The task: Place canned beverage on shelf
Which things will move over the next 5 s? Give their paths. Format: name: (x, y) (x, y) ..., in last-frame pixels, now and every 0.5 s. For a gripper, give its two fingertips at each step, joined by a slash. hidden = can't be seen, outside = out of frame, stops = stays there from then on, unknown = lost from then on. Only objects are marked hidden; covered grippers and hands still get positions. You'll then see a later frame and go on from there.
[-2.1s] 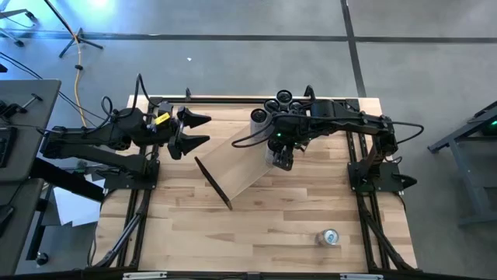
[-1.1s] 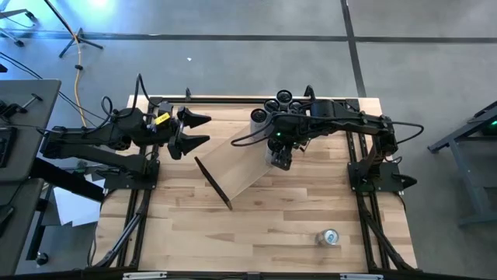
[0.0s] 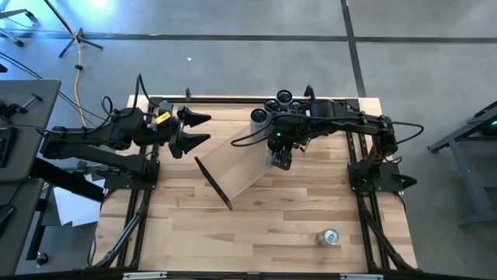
robot's left gripper: (212, 118)/(211, 134) (212, 120)/(212, 136) (212, 120)/(212, 136) (213, 120)/(212, 136) (213, 120)/(212, 136) (213, 120)/(212, 136) (212, 119)/(212, 134) (217, 130)/(214, 147) (219, 160)/(219, 161) stops
robot's right gripper: (274, 153)/(279, 138) (276, 156)/(281, 140) (307, 153)/(310, 134) (306, 186)/(309, 171) (286, 209)/(287, 195) (280, 197)/(280, 196) (280, 194)/(280, 194) (278, 190)/(278, 190) (279, 194)/(279, 194) (284, 202)/(284, 202) (273, 195)/(273, 195)

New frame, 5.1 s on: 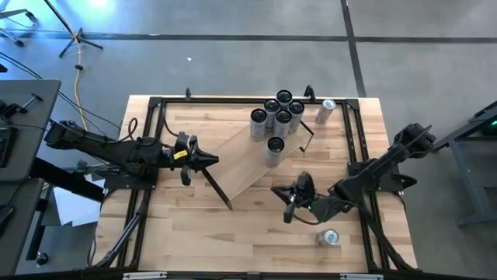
silver can with black top: (274, 152) (274, 152) (274, 152) (274, 152) (274, 152) (273, 151) (272, 149) (271, 147) (270, 145) (271, 143) (271, 140)
robot's right gripper: (272, 190)/(272, 190) (277, 178)/(277, 178) (280, 180)/(280, 180) (279, 179)/(279, 179) (277, 169)/(277, 169) (277, 165)/(277, 165) (276, 163)/(276, 163) (276, 161)/(276, 161) (273, 159)/(273, 159) (267, 159)/(267, 159) (268, 156)/(268, 156)

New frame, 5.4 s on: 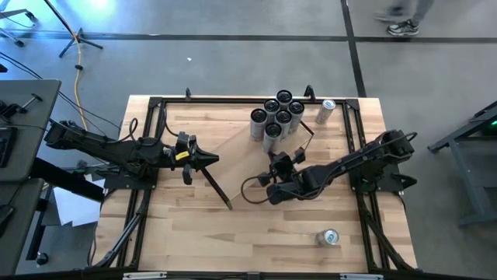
robot's left gripper: (219, 158)/(219, 159) (219, 158)/(219, 159) (219, 158)/(219, 159) (219, 158)/(219, 159) (219, 158)/(219, 159) (219, 158)/(219, 159) (219, 158)/(219, 159) (211, 150)/(211, 151) (204, 153)/(204, 153) stops
robot's right gripper: (269, 153)/(269, 153) (268, 159)/(268, 159) (279, 156)/(279, 156) (273, 150)/(273, 150) (273, 148)/(273, 148) (273, 144)/(273, 144) (267, 164)/(267, 164) (261, 171)/(261, 171) (272, 163)/(272, 163) (277, 161)/(277, 161) (277, 158)/(277, 158)

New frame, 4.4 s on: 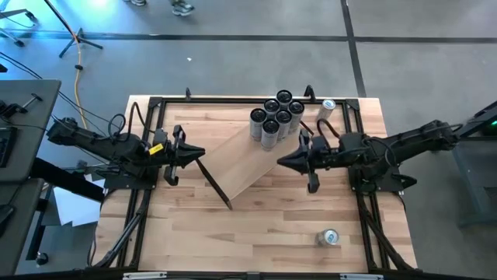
robot's left gripper: (205, 151)/(205, 151) (205, 151)/(205, 151) (205, 151)/(205, 151) (205, 143)/(205, 144) (201, 129)/(204, 137) (198, 122)/(201, 134) (200, 127)/(203, 140) (200, 126)/(202, 138) (199, 125)/(202, 139) (200, 125)/(203, 139) (195, 117)/(201, 128)
robot's right gripper: (277, 161)/(277, 161) (277, 158)/(277, 158) (277, 157)/(277, 157) (281, 152)/(281, 152) (282, 143)/(282, 140) (283, 148)/(281, 133) (283, 147)/(280, 134) (283, 148)/(280, 134) (283, 147)/(280, 135) (279, 152)/(278, 139) (279, 130)/(281, 119)

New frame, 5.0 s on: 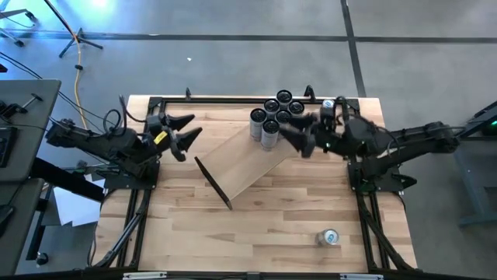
robot's right gripper: (279, 130)/(281, 119) (304, 69)/(321, 69) (319, 78)/(337, 84) (319, 96)/(337, 96) (319, 104)/(337, 103) (316, 103)/(333, 104) (318, 108)/(335, 109) (317, 105)/(334, 107) (317, 106)/(334, 108) (321, 107)/(331, 107) (326, 103)/(336, 102)

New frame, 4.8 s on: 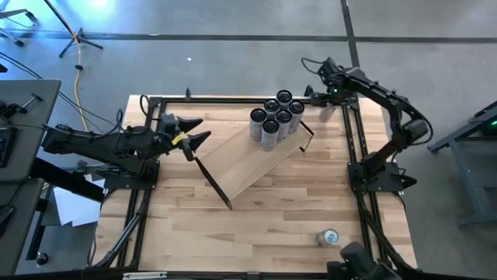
silver and blue can: (328, 110) (337, 124) (326, 154) (309, 167) (291, 176) (278, 178) (271, 169) (265, 159) (261, 159) stops
robot's left gripper: (204, 121)/(210, 131) (198, 113)/(204, 125) (203, 121)/(206, 134) (209, 142)/(207, 150) (210, 141)/(209, 157) (205, 134)/(207, 152) (205, 140)/(207, 155) (215, 148)/(218, 163) (220, 151)/(224, 166) stops
robot's right gripper: (323, 106)/(333, 105) (332, 118)/(341, 115) (326, 147)/(333, 143) (312, 175)/(314, 167) (296, 194)/(297, 184) (272, 171)/(275, 159) (260, 163)/(264, 151) (259, 159)/(263, 148) stops

